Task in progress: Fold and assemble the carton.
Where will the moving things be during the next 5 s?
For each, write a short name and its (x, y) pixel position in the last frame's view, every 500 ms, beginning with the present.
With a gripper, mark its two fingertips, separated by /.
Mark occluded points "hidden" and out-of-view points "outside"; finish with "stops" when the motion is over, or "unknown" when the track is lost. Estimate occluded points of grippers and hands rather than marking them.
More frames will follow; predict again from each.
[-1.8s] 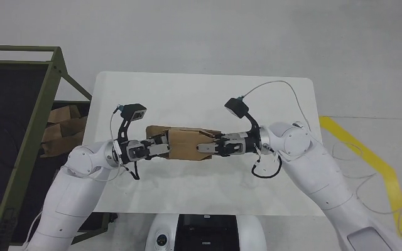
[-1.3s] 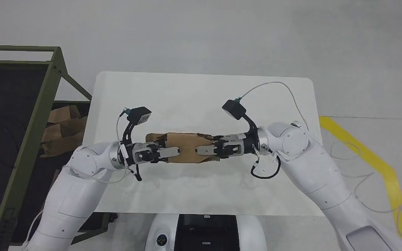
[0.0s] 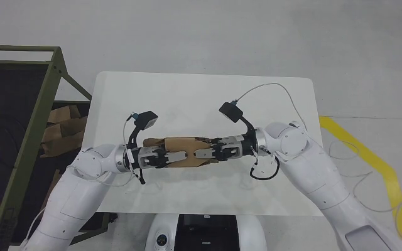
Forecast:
brown cardboard carton: (181, 152) (177, 146) (174, 136) (175, 133) (176, 132) (178, 134) (178, 133) (179, 134) (180, 135) stops
left gripper: (187, 155)/(185, 152) (182, 149)/(181, 147) (177, 138)/(176, 137) (177, 134)/(177, 134) (179, 131)/(179, 131) (185, 131)/(183, 132) (184, 129)/(182, 130) (184, 129)/(183, 131) (186, 131)/(185, 132) stops
right gripper: (193, 154)/(195, 152) (199, 156)/(197, 141) (216, 157)/(217, 123) (214, 159)/(221, 117) (208, 160)/(221, 113) (205, 157)/(222, 110) (205, 155)/(224, 107) (202, 152)/(221, 107) (200, 148)/(215, 111) (201, 146)/(212, 115) (201, 145)/(209, 117)

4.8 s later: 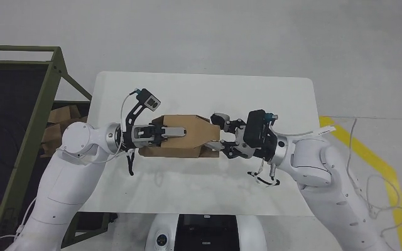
brown cardboard carton: (180, 136) (181, 139) (182, 142) (184, 144) (184, 145) (182, 144) stops
left gripper: (187, 132)/(185, 134) (189, 134)/(187, 136) (191, 138)/(189, 140) (192, 142)/(191, 143) (192, 142)/(191, 143) (190, 140)/(188, 141) (185, 137)/(183, 139) stops
right gripper: (203, 144)/(211, 117) (199, 145)/(206, 118) (195, 140)/(204, 114) (191, 140)/(201, 112) (190, 138)/(201, 110) (198, 141)/(210, 110) (214, 152)/(227, 113) (210, 163)/(222, 114) (201, 158)/(209, 126) (199, 153)/(207, 126) (197, 152)/(204, 124)

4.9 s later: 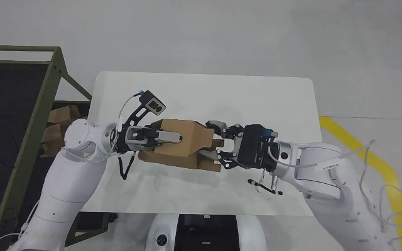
right gripper: (198, 151)/(206, 124) (192, 154)/(198, 124) (188, 155)/(192, 123) (190, 154)/(194, 122) (199, 148)/(207, 117) (212, 135)/(224, 108) (212, 131)/(224, 105) (203, 132)/(214, 105) (198, 133)/(206, 107) (197, 134)/(202, 111) (200, 136)/(210, 105)

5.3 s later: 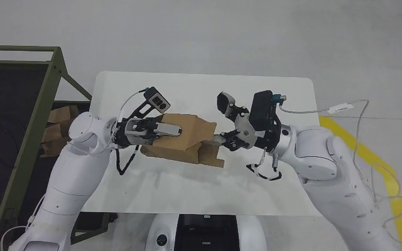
brown cardboard carton: (182, 139) (183, 132) (186, 127) (190, 138) (189, 137) (187, 137) stops
left gripper: (182, 131)/(180, 132) (186, 129)/(185, 130) (193, 128)/(192, 128) (198, 141)/(197, 140) (197, 142)/(196, 141) (193, 143)/(192, 142) (191, 142)/(190, 141) stops
right gripper: (203, 137)/(219, 97) (237, 128)/(265, 93) (232, 137)/(260, 97) (221, 139)/(252, 99) (218, 142)/(245, 105) (214, 141)/(240, 107) (209, 142)/(233, 109) (207, 139)/(225, 111) (206, 139)/(219, 115) (205, 140)/(215, 120) (205, 145)/(213, 124)

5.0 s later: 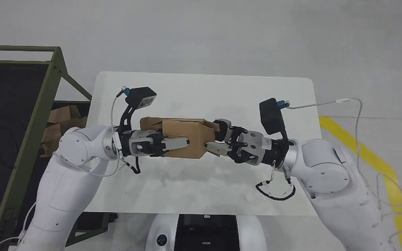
brown cardboard carton: (183, 137) (182, 137) (181, 137) (180, 139) (180, 141) (182, 142) (183, 141) (179, 134) (176, 126) (175, 122) (174, 122)
left gripper: (190, 142)/(188, 141) (189, 141)/(187, 140) (188, 141)/(187, 140) (189, 143)/(188, 142) (191, 146)/(190, 145) (192, 146)/(190, 145) (192, 146)/(190, 145) (188, 138)/(187, 137) (185, 129)/(184, 128) (185, 124)/(184, 124) (185, 125)/(184, 125)
right gripper: (205, 145)/(213, 124) (204, 143)/(212, 124) (202, 142)/(209, 126) (200, 144)/(204, 131) (196, 148)/(199, 134) (192, 150)/(194, 136) (188, 151)/(190, 137) (198, 144)/(200, 132) (207, 138)/(210, 127) (233, 133)/(236, 120) (247, 144)/(257, 116)

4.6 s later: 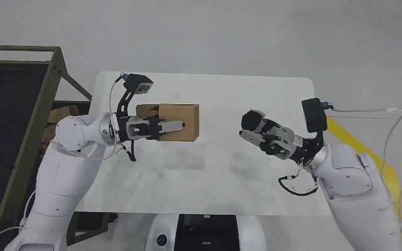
brown cardboard carton: (175, 122) (174, 122) (182, 125) (190, 128) (187, 129) (182, 133) (180, 135) (181, 135) (181, 135) (182, 139) (184, 142)
left gripper: (185, 125)/(184, 124) (185, 125)/(184, 125) (195, 134)/(194, 133) (205, 142)/(203, 141) (200, 147)/(199, 145) (193, 151)/(193, 149) (189, 153)/(189, 151) (188, 154)/(188, 152) (187, 154)/(187, 152) (186, 156)/(186, 153) (188, 158)/(188, 155)
right gripper: (239, 132)/(243, 118) (249, 147)/(260, 115) stops

